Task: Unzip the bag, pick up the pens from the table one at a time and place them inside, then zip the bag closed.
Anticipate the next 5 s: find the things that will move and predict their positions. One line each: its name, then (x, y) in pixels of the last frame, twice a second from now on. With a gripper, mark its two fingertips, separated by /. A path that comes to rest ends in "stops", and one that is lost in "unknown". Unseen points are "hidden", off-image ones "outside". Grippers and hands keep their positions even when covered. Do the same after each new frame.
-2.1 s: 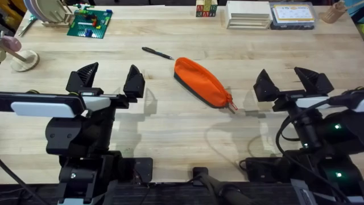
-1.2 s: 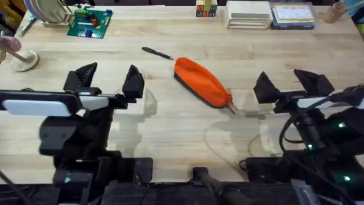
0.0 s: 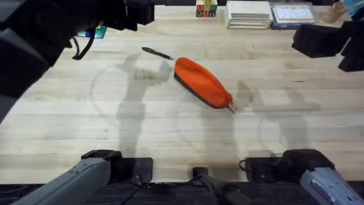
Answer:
robot's left gripper: outside/(147, 6) (160, 11)/(176, 39) (180, 35)/(186, 61) (181, 46)/(187, 70) (184, 49)/(189, 73) (184, 56)/(188, 73) (186, 64)/(186, 65) stops
robot's right gripper: (300, 29)/(344, 27) (297, 30)/(339, 28) (297, 30)/(339, 28) (297, 30)/(339, 28) (297, 30)/(339, 28) (297, 30)/(339, 28) (292, 37)/(331, 36) (266, 87)/(294, 86) (257, 99)/(283, 87) (247, 104)/(268, 91) (237, 106)/(257, 97)

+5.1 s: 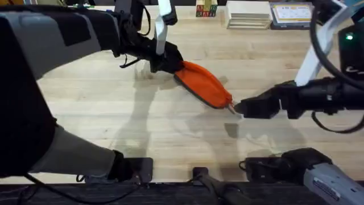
robot's left gripper: (186, 65)/(186, 65) (186, 65)/(186, 65) (186, 65)/(186, 65) (186, 65)/(186, 65) (186, 65)/(186, 65) (186, 65)/(186, 65) (186, 65)/(186, 65) (185, 64)/(185, 64) (186, 64)/(186, 65) (186, 64)/(186, 65) (184, 54)/(189, 76)
robot's right gripper: (236, 105)/(255, 97) (226, 97)/(244, 93) (216, 102)/(232, 97) (223, 101)/(229, 100) (227, 101)/(227, 101) (229, 91)/(229, 91) (213, 79)/(213, 79) (182, 57)/(182, 57) (173, 53)/(194, 46) (207, 58)/(234, 40) (209, 61)/(236, 42)

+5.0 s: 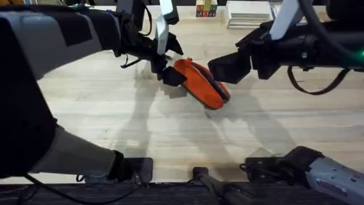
robot's left gripper: (184, 54)/(189, 76) (169, 44)/(177, 70) (149, 38)/(162, 66) (149, 38)/(162, 66) (149, 38)/(162, 66) (149, 38)/(162, 66) (149, 38)/(162, 66) (149, 38)/(162, 66) (149, 38)/(162, 66) (148, 35)/(162, 64) (141, 28)/(155, 59)
robot's right gripper: (209, 61)/(236, 42) (211, 68)/(237, 52) (223, 67)/(230, 63) (222, 69)/(222, 69) (211, 76)/(211, 76) (204, 76)/(204, 76) (199, 79)/(207, 76) (192, 83)/(213, 74) (197, 68)/(222, 57) (223, 61)/(252, 46) (234, 64)/(265, 48)

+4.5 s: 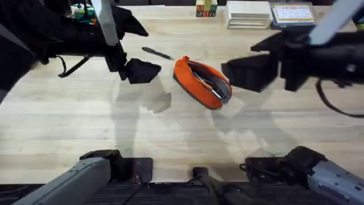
black pen: (158, 53) (158, 53) (158, 53) (158, 53) (158, 53) (158, 53) (157, 53) (156, 53) (155, 53) (156, 50) (158, 42)
robot's left gripper: (148, 35)/(162, 64) (141, 28)/(155, 59) (140, 14)/(152, 43) (148, 32)/(156, 53) (154, 42)/(161, 59) (156, 48)/(163, 64) (157, 50)/(162, 61) (160, 56)/(160, 56) (159, 58)/(159, 58) (158, 50)/(158, 50) (161, 35)/(161, 35)
robot's right gripper: (223, 61)/(252, 46) (234, 64)/(265, 48) (234, 64)/(265, 48) (234, 64)/(265, 48) (232, 64)/(262, 49) (231, 64)/(262, 49) (231, 64)/(262, 49) (231, 64)/(262, 49) (231, 64)/(262, 48) (231, 64)/(262, 48) (230, 60)/(262, 44)

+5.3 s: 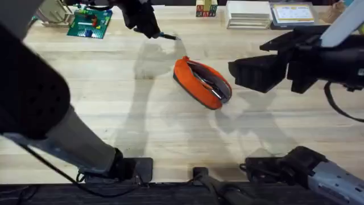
black pen: (157, 34) (158, 39) (183, 50) (210, 68) (218, 84) (212, 86) (208, 84) stops
robot's left gripper: (161, 33)/(161, 33) (161, 38)/(161, 38) (186, 49)/(186, 49) (213, 65)/(213, 65) (221, 83)/(220, 83) (209, 78)/(209, 78) (210, 68)/(206, 87) (212, 65)/(208, 89) (191, 38)/(191, 69) (172, 36)/(174, 66) (148, 39)/(156, 65)
robot's right gripper: (230, 59)/(262, 44) (230, 59)/(262, 44) (243, 64)/(275, 47) (266, 89)/(297, 67) (267, 92)/(298, 70) (267, 92)/(298, 70) (267, 92)/(298, 70) (267, 92)/(298, 70) (270, 88)/(302, 68) (270, 87)/(303, 67) (271, 79)/(304, 59)

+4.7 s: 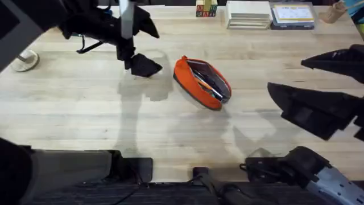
robot's left gripper: (159, 37)/(164, 65) (144, 43)/(152, 67) stops
robot's right gripper: (271, 79)/(304, 59) (271, 77)/(305, 56) (248, 58)/(282, 44) (206, 52)/(235, 45) (194, 41)/(222, 45) (178, 34)/(205, 38) (172, 49)/(196, 51) (173, 57)/(194, 58) (180, 57)/(187, 57) (182, 54)/(182, 54) (184, 48)/(184, 48)

